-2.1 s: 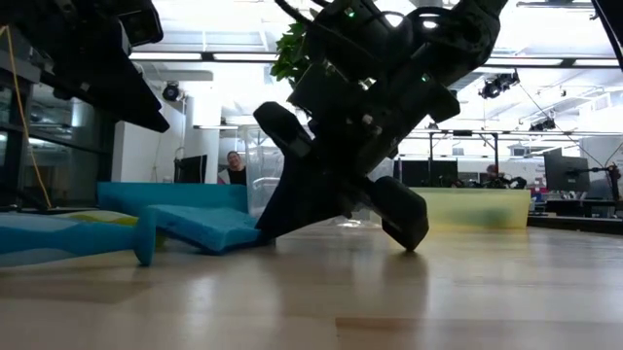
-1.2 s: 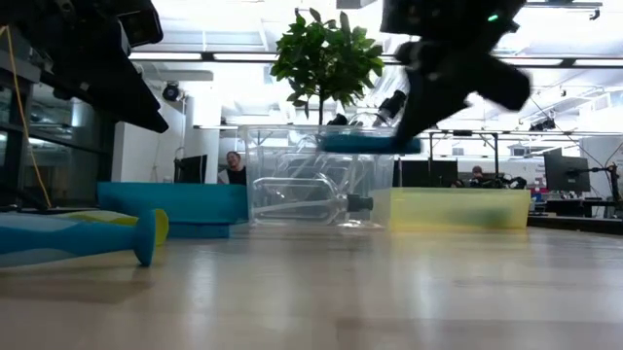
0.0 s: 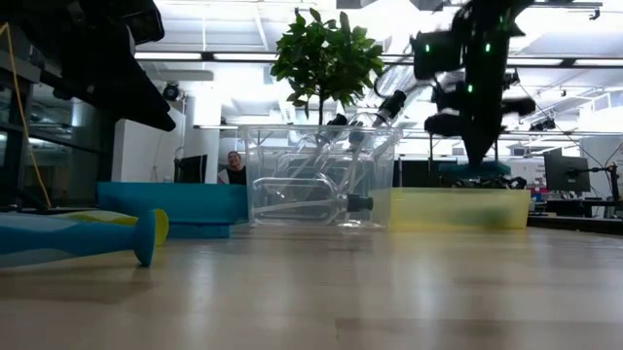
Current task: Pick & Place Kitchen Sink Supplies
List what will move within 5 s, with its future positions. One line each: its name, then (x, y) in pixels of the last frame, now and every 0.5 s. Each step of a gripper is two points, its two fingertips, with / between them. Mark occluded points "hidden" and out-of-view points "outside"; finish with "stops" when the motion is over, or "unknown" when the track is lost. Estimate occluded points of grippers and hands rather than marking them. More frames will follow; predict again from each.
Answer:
blue sponge: (474, 170) (474, 185) (474, 199) (474, 209) stops
robot's left gripper: (171, 108)/(166, 90) (174, 107)/(170, 91) (175, 107)/(171, 91) (175, 107)/(171, 91) (170, 99)/(164, 80) (122, 103)/(113, 80) (55, 87)/(27, 55) (32, 134)/outside (23, 181)/outside (19, 190)/outside (7, 206)/outside
robot's right gripper: (476, 160)/(476, 160) (474, 184)/(474, 184) (474, 189)/(476, 188) (467, 188)/(479, 184) (472, 164)/(482, 160) (486, 132)/(496, 127) (504, 124)/(512, 122) (505, 149)/(510, 148) (486, 120)/(488, 123) (485, 13)/(478, 29) outside

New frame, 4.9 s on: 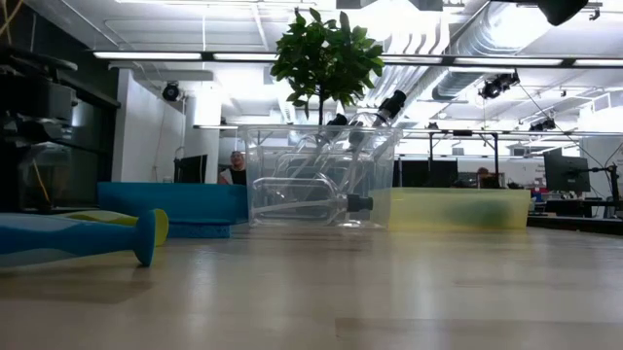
yellow-green dish brush: (68, 226) (69, 225) (76, 214) (91, 154) (118, 61) (154, 39) (184, 69) (181, 120) (180, 148) (180, 171) (175, 182)
robot's left gripper: (7, 205)/outside outside outside (23, 165)/(13, 166) (96, 53)/(92, 53) (137, 36)/(138, 36) (171, 63)/(173, 63) (165, 114)/(168, 114) (162, 157)/(164, 157) (162, 169)/(163, 169) (155, 183)/(155, 183)

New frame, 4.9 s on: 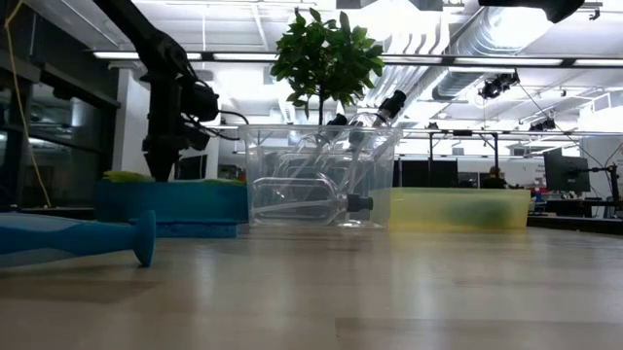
robot's left gripper: (156, 180)/(157, 181) (155, 184)/(157, 184) (155, 184)/(155, 184) (159, 178)/(159, 178) (157, 175)/(156, 176) (155, 182)/(154, 182) (154, 186)/(155, 187) (151, 184)/(152, 186) (156, 164)/(159, 165) (156, 139)/(160, 134) (151, 106)/(149, 98)
robot's right gripper: outside outside outside outside/(479, 6) (481, 1)/(481, 12) (481, 2)/(481, 13) (482, 2)/(481, 14) (484, 3)/(482, 15) (485, 2)/(482, 16) (485, 2)/(482, 16) (490, 3)/(485, 18)

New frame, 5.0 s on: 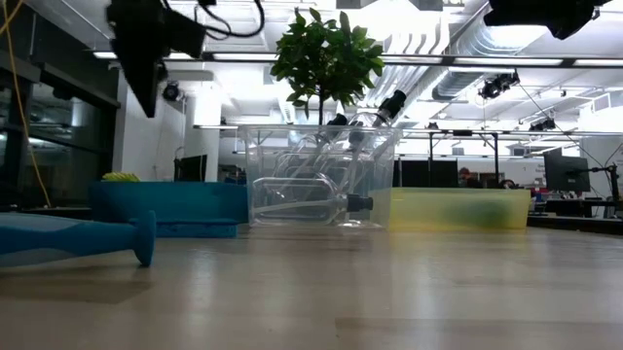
blue dish brush: (47, 239) (47, 239) (47, 239) (47, 239) (47, 239) (42, 242) (39, 243) (41, 212) (60, 187) (93, 104) (125, 88)
robot's left gripper: (151, 106)/(149, 98) (76, 96)/(65, 83) outside outside outside outside outside outside (21, 177)/(16, 177) (98, 82)/(98, 82) (147, 83)/(148, 83)

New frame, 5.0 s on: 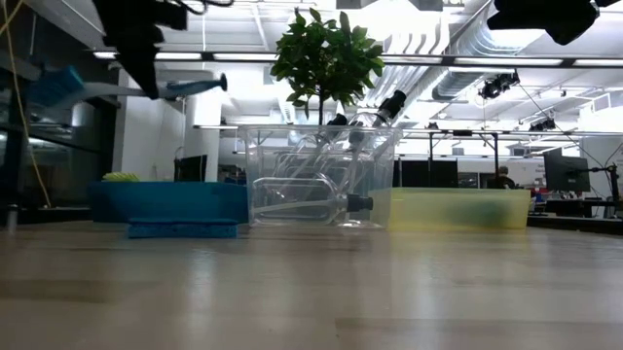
blue dish brush: (125, 88) (159, 117) (162, 148) (168, 166) (169, 171) (168, 173) (165, 177) (162, 181) stops
robot's left gripper: (147, 83)/(148, 83) (179, 110)/(180, 110) (176, 144)/(177, 144) (185, 168)/(186, 168) (186, 171)/(187, 171) (183, 175)/(184, 175) (183, 175)/(186, 174) (182, 155)/(186, 153) (168, 127)/(172, 122) (141, 126)/(139, 118) (133, 150)/(127, 141)

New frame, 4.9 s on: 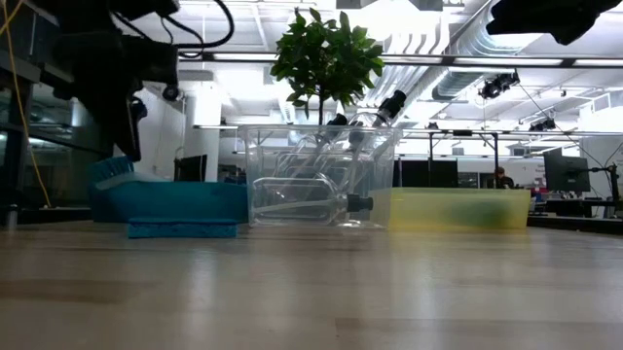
blue sponge: (182, 228) (182, 228) (182, 228) (182, 228) (182, 228) (183, 228) (195, 221) (244, 163) (284, 113) (301, 102) (308, 100)
robot's left gripper: (137, 143)/(131, 134) (129, 165)/(120, 162) (145, 175)/(136, 174) (149, 204)/(145, 207) (142, 227)/(140, 227) (135, 229)/(135, 229) (152, 206)/(152, 206) (200, 143)/(200, 143) (241, 103)/(241, 103) (260, 81)/(260, 81) (269, 83)/(269, 83)
robot's right gripper: (491, 13)/(487, 27) (482, 13)/(483, 20) (485, 14)/(484, 23) (487, 14)/(485, 25) (488, 15)/(485, 25) (488, 14)/(485, 25) (490, 14)/(486, 27) (484, 40)/(484, 56) (409, 66)/(413, 78) (359, 38)/(364, 54) (342, 52)/(348, 67)

